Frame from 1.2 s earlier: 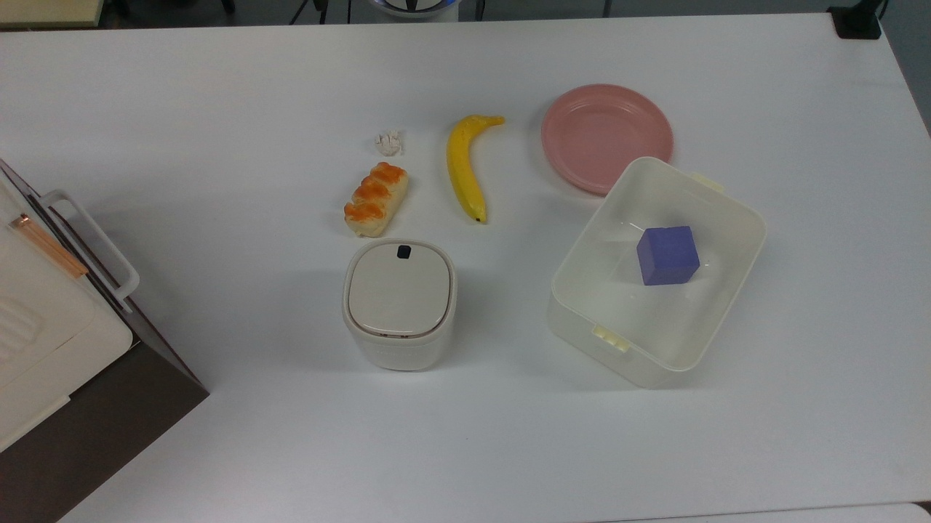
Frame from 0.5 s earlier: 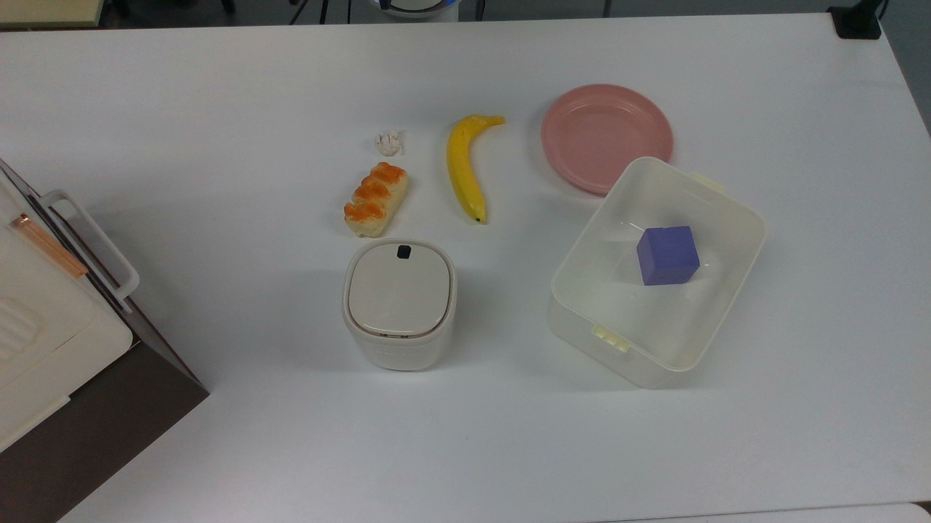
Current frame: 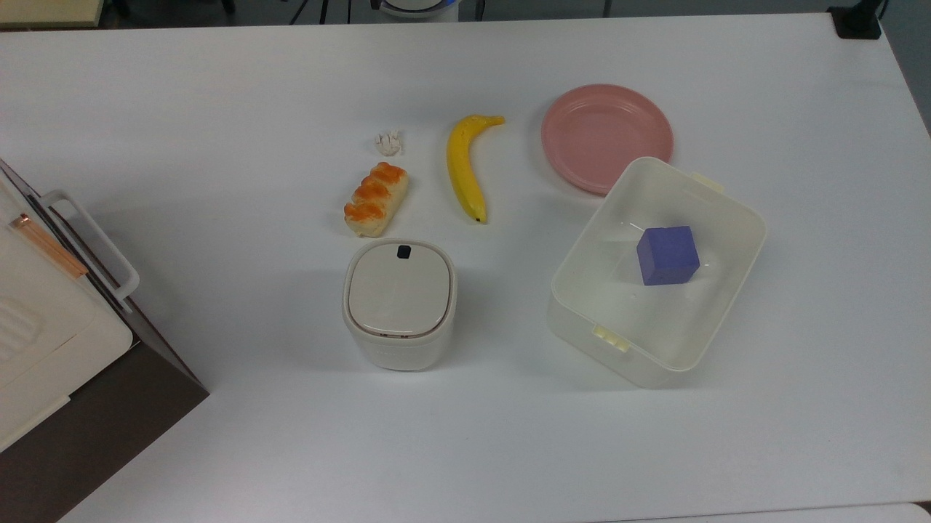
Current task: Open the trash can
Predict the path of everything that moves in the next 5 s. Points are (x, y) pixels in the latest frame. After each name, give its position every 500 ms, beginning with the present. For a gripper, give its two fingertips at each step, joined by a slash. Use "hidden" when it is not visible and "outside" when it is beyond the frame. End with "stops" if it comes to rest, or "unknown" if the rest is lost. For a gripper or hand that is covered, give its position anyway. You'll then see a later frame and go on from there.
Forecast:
gripper: outside/(374, 7) outside/(363, 5) outside/(364, 3) outside/(364, 4) outside/(365, 9) (311, 14)/(358, 19) (357, 107)/(357, 107) (370, 203)/(371, 203) (401, 248)/(401, 248) (401, 255)/(401, 255) (395, 255)/(395, 256)

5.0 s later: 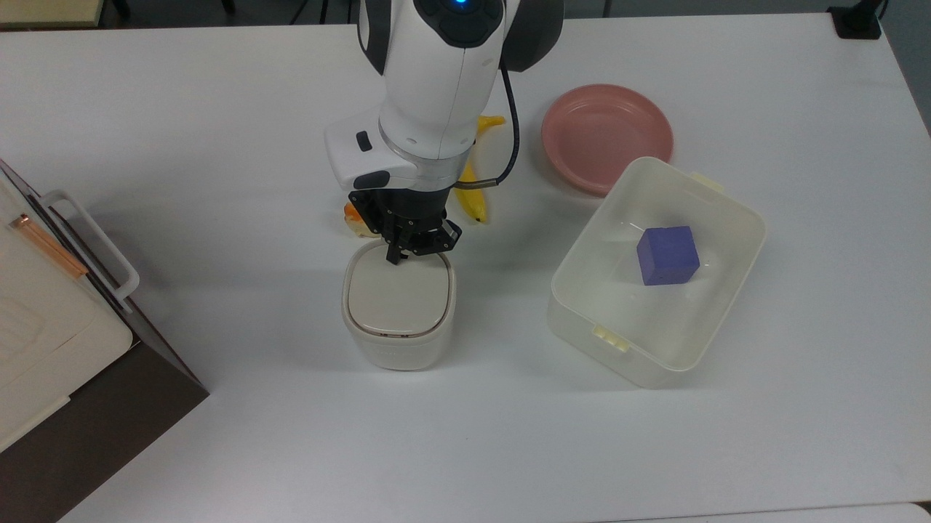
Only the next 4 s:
gripper: (395, 255)/(395, 256) (390, 255)/(391, 255) (352, 186)/(352, 187) (313, 53)/(314, 54) outside outside outside outside outside

